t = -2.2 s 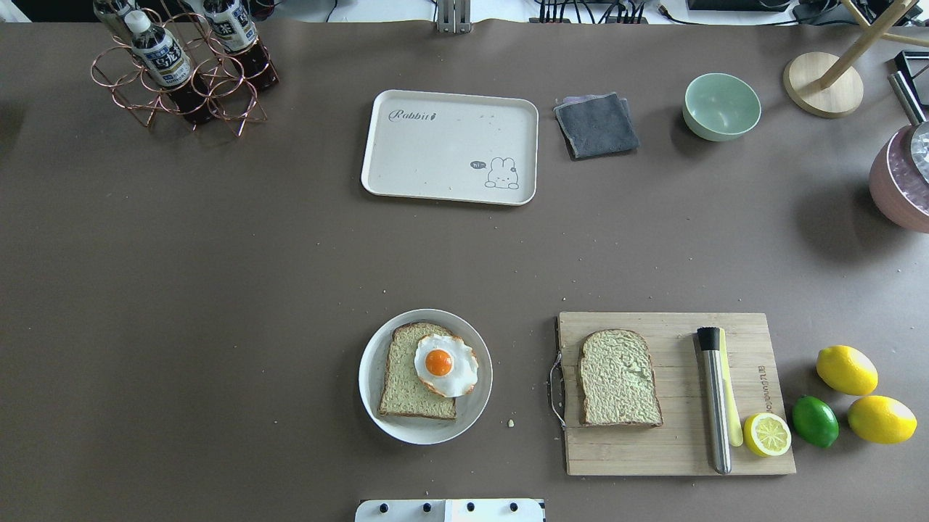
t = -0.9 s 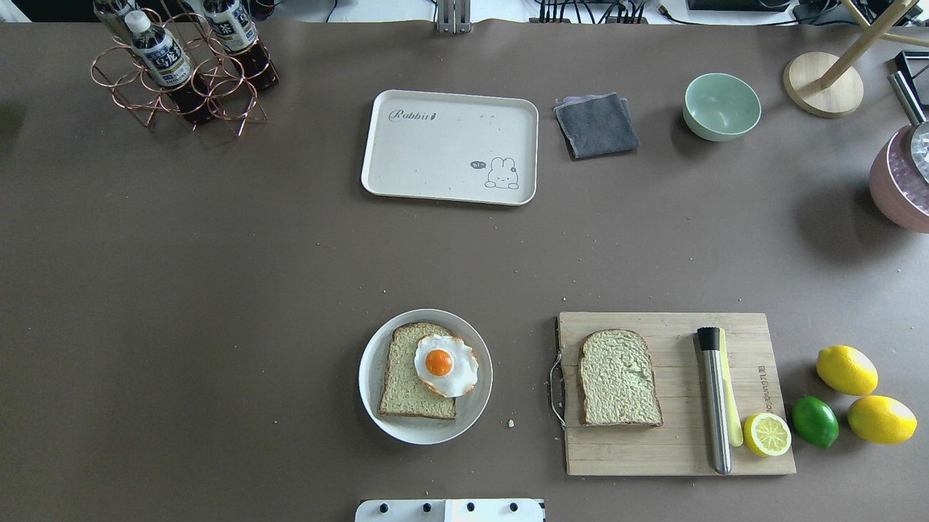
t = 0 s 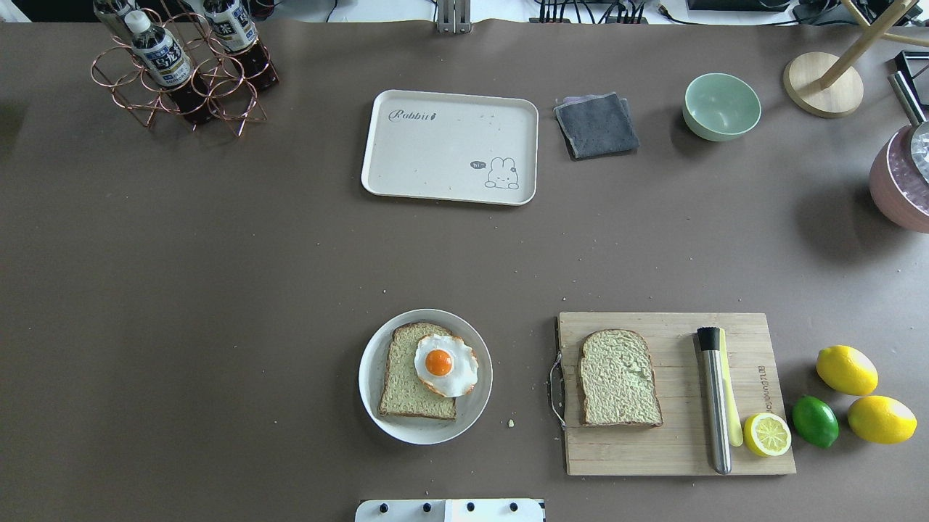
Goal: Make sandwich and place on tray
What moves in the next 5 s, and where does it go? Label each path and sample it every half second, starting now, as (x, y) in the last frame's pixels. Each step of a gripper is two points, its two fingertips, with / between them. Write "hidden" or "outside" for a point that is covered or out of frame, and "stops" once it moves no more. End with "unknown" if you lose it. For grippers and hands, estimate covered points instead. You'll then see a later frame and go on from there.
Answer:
robot's left gripper: outside outside outside outside outside (30, 195)/(81, 191) (111, 219)/(161, 208) (165, 234)/(214, 221) (171, 235)/(220, 221) stops
robot's right gripper: outside outside outside outside outside outside (831, 178)/(877, 180) (768, 206)/(814, 213) (721, 237)/(768, 245) (659, 290)/(710, 297) (626, 343)/(677, 346)

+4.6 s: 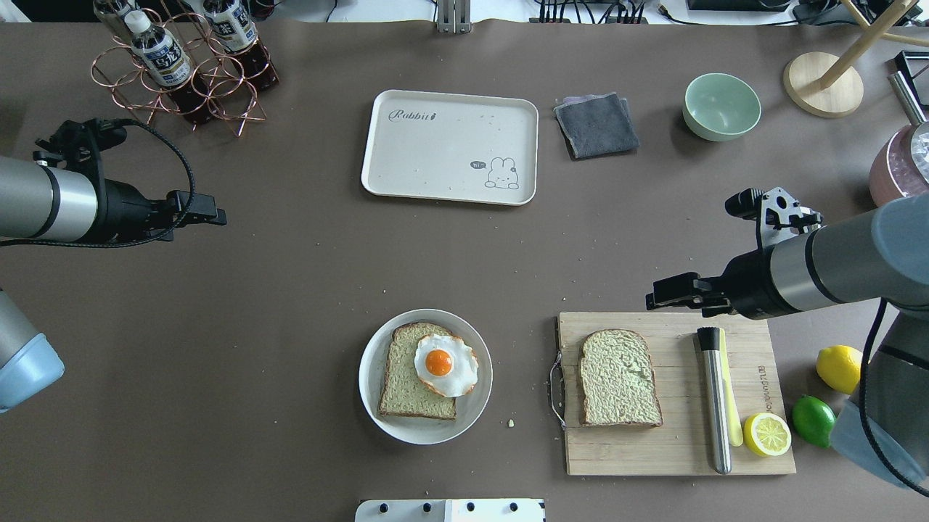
plain bread slice: (620, 378) (620, 378) (620, 378) (621, 378) (618, 370) (607, 349) (561, 331) (494, 338) (465, 362) (439, 382) (435, 368)
robot's right gripper: (651, 300)/(701, 306) (624, 350)/(675, 352) (619, 368)/(670, 368) (624, 368)/(658, 369) (637, 363)/(642, 363) (638, 343)/(644, 343) (593, 315)/(596, 316) (519, 331)/(522, 331) (480, 363)/(484, 363) (466, 374)/(470, 373) (461, 355)/(465, 355)

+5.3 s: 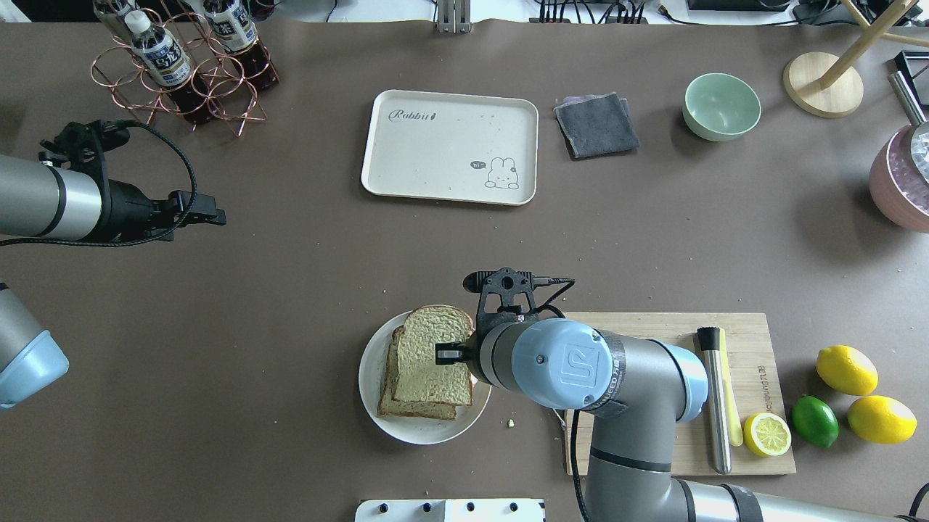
plain bread slice: (434, 357) (430, 355) (430, 355) (430, 355) (430, 355) (430, 355) (430, 355) (434, 358) (442, 318) (448, 249) (454, 180)
round white plate: (425, 377) (425, 377) (425, 377) (425, 377) (425, 377) (425, 377) (425, 377) (429, 378) (436, 337) (445, 269) (454, 201)
plain bread slice: (420, 373) (420, 373) (420, 373) (420, 373) (420, 373) (420, 373) (420, 373) (424, 373) (432, 334) (441, 268) (449, 203)
robot's left gripper: (174, 233)/(223, 219) (175, 233)/(223, 219) (192, 235)/(240, 220) (277, 278)/(324, 263) (320, 329)/(366, 318) (338, 363)/(376, 357) (352, 381)/(374, 379) (369, 381)/(371, 380) (375, 362)/(377, 362) (396, 305)/(398, 304) (405, 235)/(406, 233)
robot's right gripper: (462, 349)/(466, 349) (429, 342)/(469, 344) (438, 314)/(496, 321) (510, 266)/(566, 279) (549, 240)/(604, 257) (558, 242)/(613, 259) stops

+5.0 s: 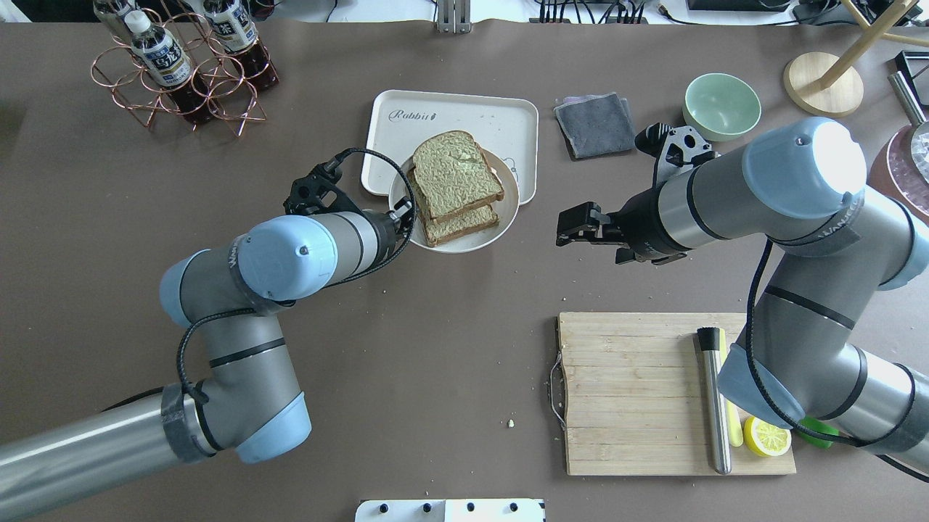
plain bread slice: (454, 175) (448, 118) (446, 102) (446, 110) stops
round white plate: (454, 197) (449, 140) (448, 124) (447, 130) stops
plain bread slice: (450, 199) (446, 143) (444, 126) (443, 132) (444, 135) stops
robot's left gripper: (404, 230)/(406, 228) (407, 170)/(408, 168) (408, 158)/(409, 156) (402, 163)/(410, 154) (387, 177)/(419, 142) (382, 180)/(417, 144) (315, 197)/(363, 164) (218, 173)/(285, 160) (34, 115)/(113, 117) outside outside
robot's right gripper: (559, 239)/(614, 256) (558, 239)/(612, 255) (556, 238)/(611, 255) (557, 237)/(611, 253) (557, 235)/(611, 251) (561, 226)/(615, 243) (612, 187)/(667, 204) (730, 154)/(792, 153) (864, 150)/(928, 140) outside outside

